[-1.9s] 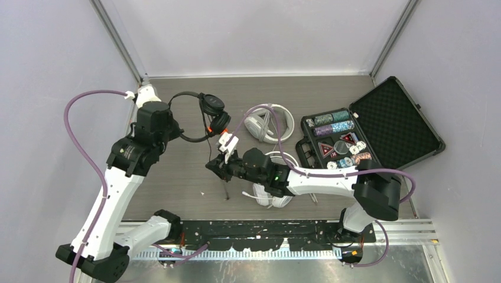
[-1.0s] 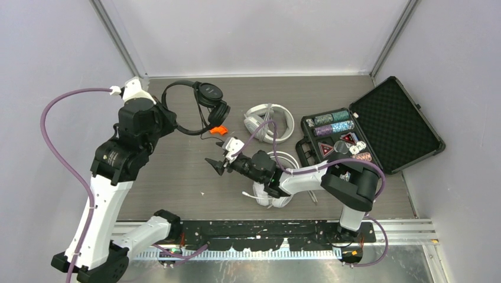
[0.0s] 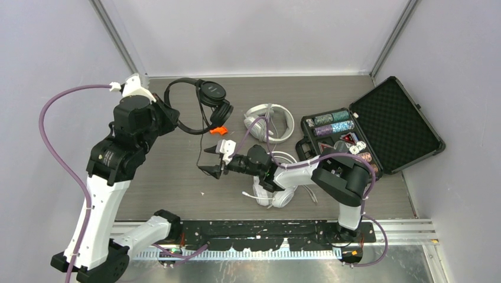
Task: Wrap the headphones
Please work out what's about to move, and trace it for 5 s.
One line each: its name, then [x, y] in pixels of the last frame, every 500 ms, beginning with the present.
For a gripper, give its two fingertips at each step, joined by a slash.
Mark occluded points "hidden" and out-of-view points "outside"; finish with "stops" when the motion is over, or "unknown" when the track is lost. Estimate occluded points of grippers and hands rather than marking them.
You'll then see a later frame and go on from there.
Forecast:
black headphones: [199, 106] [200, 107] [201, 107] [202, 105] [202, 103] [201, 107] [205, 127] [208, 148] [207, 152] [207, 154] [209, 150]
robot's left gripper: [175, 112]/[177, 111] [178, 112]/[179, 111] [177, 112]/[178, 111] [178, 111]/[180, 111] [176, 105]/[178, 104] [173, 108]/[175, 108] [187, 117]/[189, 118] [190, 132]/[191, 133] [187, 135]/[189, 137] [193, 135]/[194, 137] [191, 127]/[192, 128]
robot's right gripper: [199, 165]/[204, 150] [206, 165]/[211, 149] [209, 167]/[213, 149] [200, 163]/[205, 146] [213, 158]/[213, 158] [227, 146]/[227, 145] [235, 136]/[235, 136] [240, 134]/[240, 134] [240, 143]/[240, 143] [239, 152]/[239, 152] [232, 148]/[232, 148]

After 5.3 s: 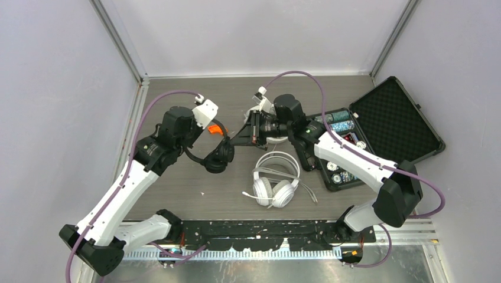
black headphones: [210, 146] [213, 142] [216, 137] [217, 133] [217, 130] stops
robot's right gripper: [231, 143]/[232, 143] [222, 138]/[223, 138] [221, 142]/[223, 142] [226, 140]/[229, 140] [225, 139]/[228, 138] [224, 141]/[225, 141] [218, 142]/[221, 142] [228, 135]/[231, 134] [225, 138]/[228, 138] [222, 141]/[222, 141] [223, 139]/[224, 139]

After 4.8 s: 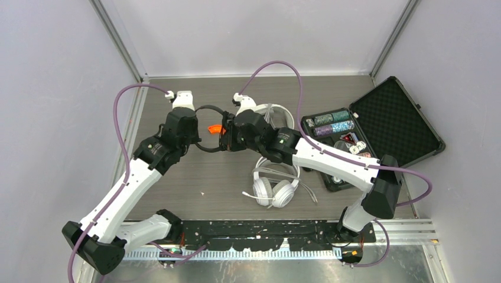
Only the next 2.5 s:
black headphones: [216, 128] [216, 129] [210, 142] [211, 156] [211, 161] [211, 163]
robot's left gripper: [192, 128]/[194, 128] [192, 129]/[194, 129] [187, 145]/[188, 145] [191, 164]/[193, 163] [187, 165]/[197, 163] [183, 131]/[206, 125]
robot's right gripper: [223, 140]/[223, 140] [226, 137]/[231, 136] [234, 145]/[251, 141] [242, 146]/[259, 142] [242, 146]/[259, 142] [249, 148]/[269, 144]

